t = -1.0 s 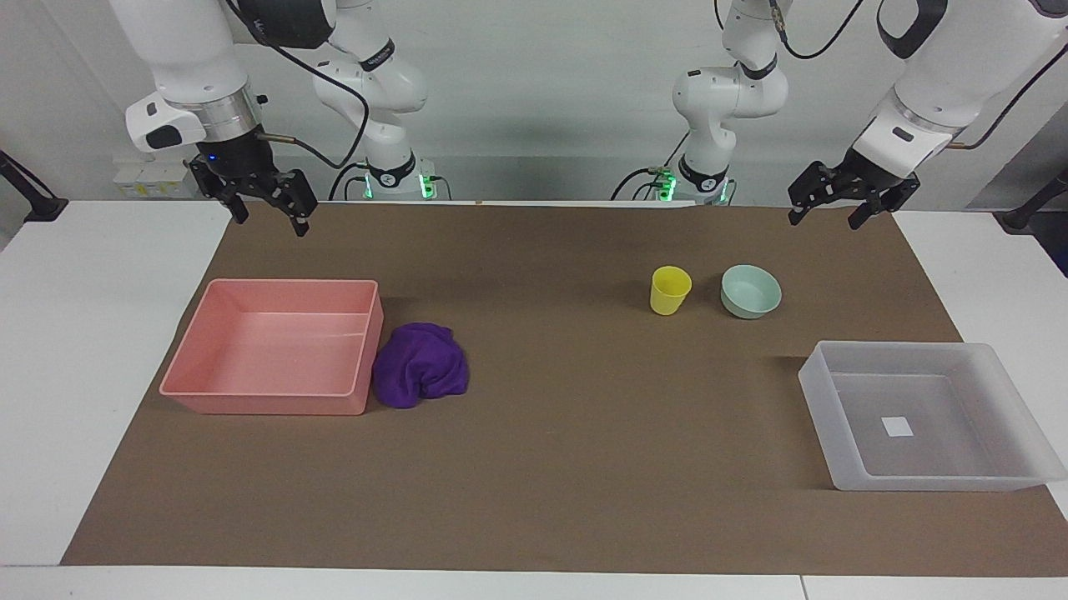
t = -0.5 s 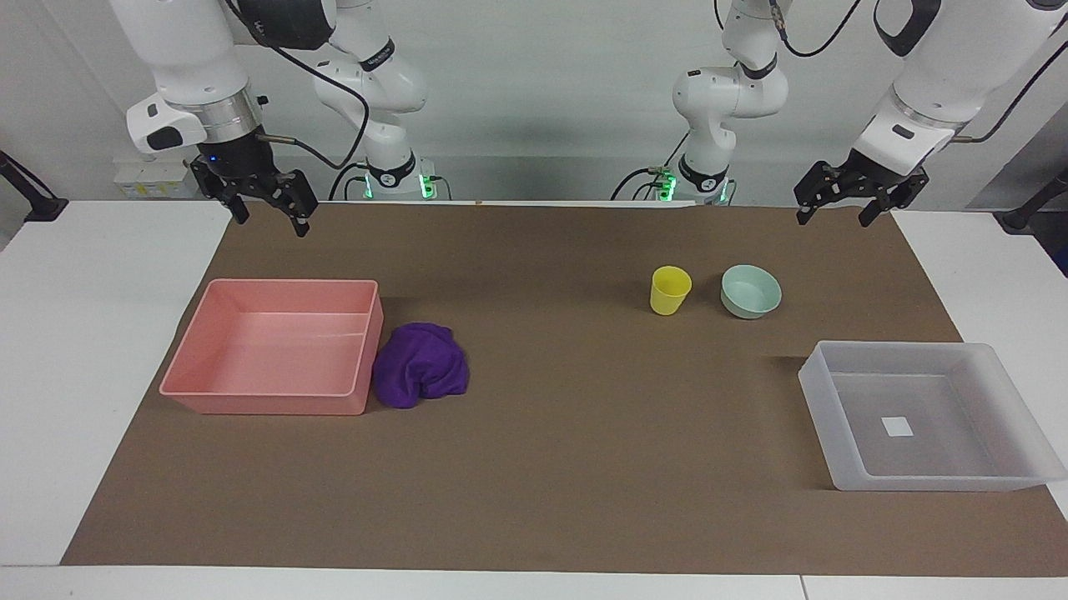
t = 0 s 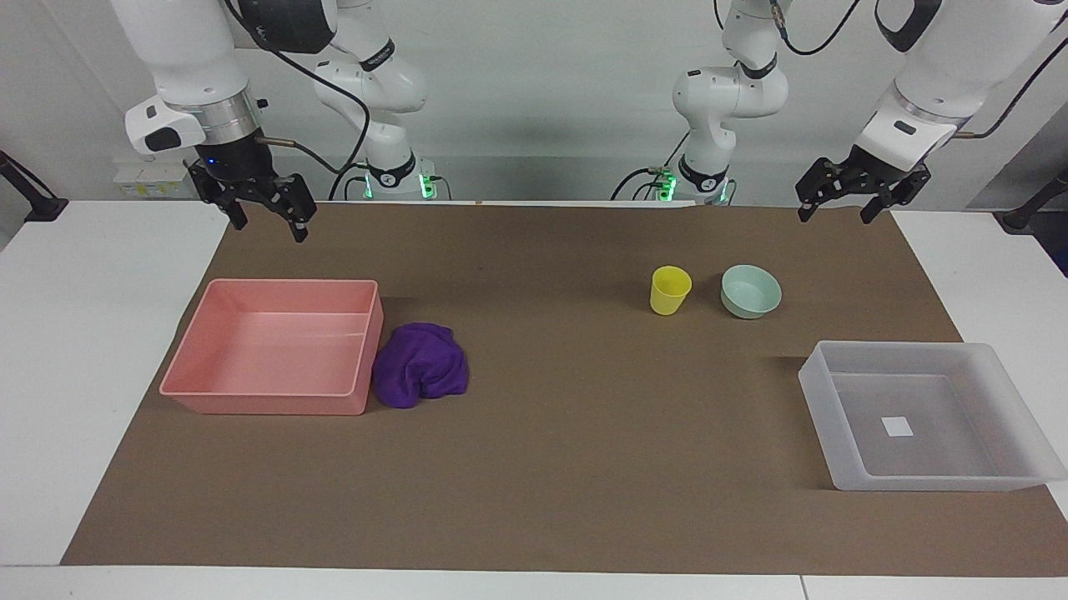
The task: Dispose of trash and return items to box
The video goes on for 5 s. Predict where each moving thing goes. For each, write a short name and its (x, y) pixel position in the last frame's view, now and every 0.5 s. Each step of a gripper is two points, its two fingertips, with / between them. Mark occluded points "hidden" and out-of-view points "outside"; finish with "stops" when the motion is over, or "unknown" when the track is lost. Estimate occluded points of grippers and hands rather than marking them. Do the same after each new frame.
purple cloth: (420, 365) (420, 365) (420, 365) (420, 366) (420, 371) (408, 361) (355, 319) (295, 302) (294, 321) (310, 343) (310, 343)
pale green bowl: (751, 292) (751, 292) (751, 292) (747, 292) (763, 287) (846, 305) (913, 378) (898, 413) stops
robot's left gripper: (806, 218)/(864, 219) (791, 217)/(842, 217) (769, 282)/(809, 280) (744, 296)/(773, 295) (771, 287)/(772, 287) (881, 291)/(882, 291) (942, 381)/(943, 381) (920, 408)/(923, 407) (945, 384)/(976, 375) (918, 276)/(962, 272) (764, 266)/(807, 275)
robot's right gripper: (244, 225)/(300, 237) (311, 266)/(366, 276) (383, 310)/(434, 323) (398, 340)/(442, 351) (410, 364)/(445, 371) (412, 356)/(415, 357) (355, 282)/(358, 284) (275, 270)/(278, 271) (274, 293)/(292, 299) (270, 266)/(321, 279) (267, 216)/(324, 226)

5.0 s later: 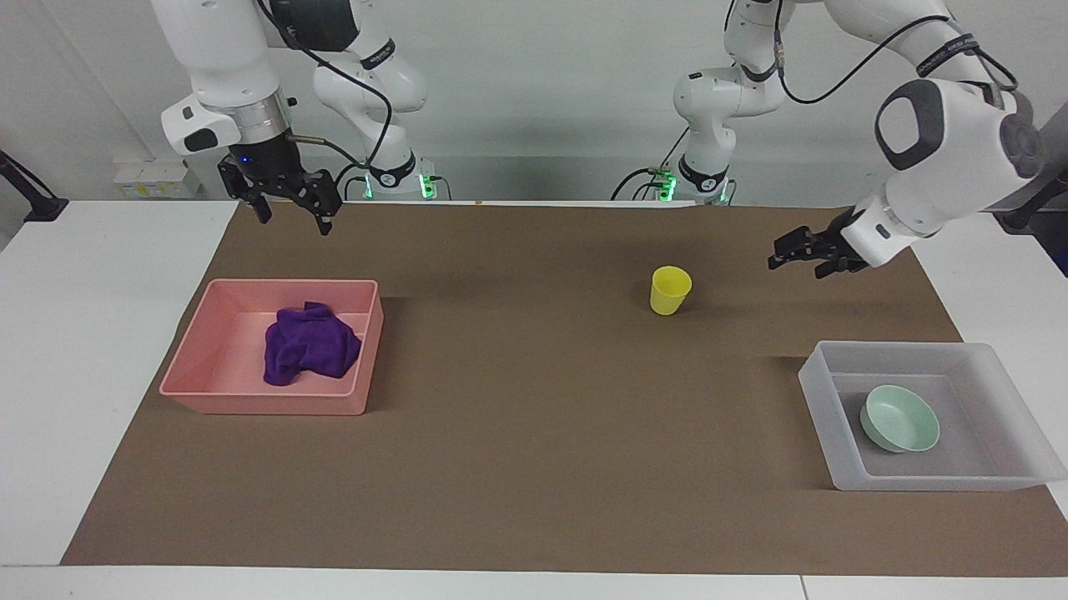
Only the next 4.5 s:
yellow cup: (669, 290) (669, 290) (669, 290) (699, 290) (849, 289) (926, 384) (910, 405) stops
robot's left gripper: (770, 266)/(813, 275) (679, 284)/(719, 294) (672, 293)/(689, 296) (706, 297)/(707, 297) (868, 279)/(869, 278) (941, 383)/(942, 383) (924, 402)/(927, 402) (934, 400)/(967, 391) (862, 296)/(917, 294) (846, 225)/(905, 225)

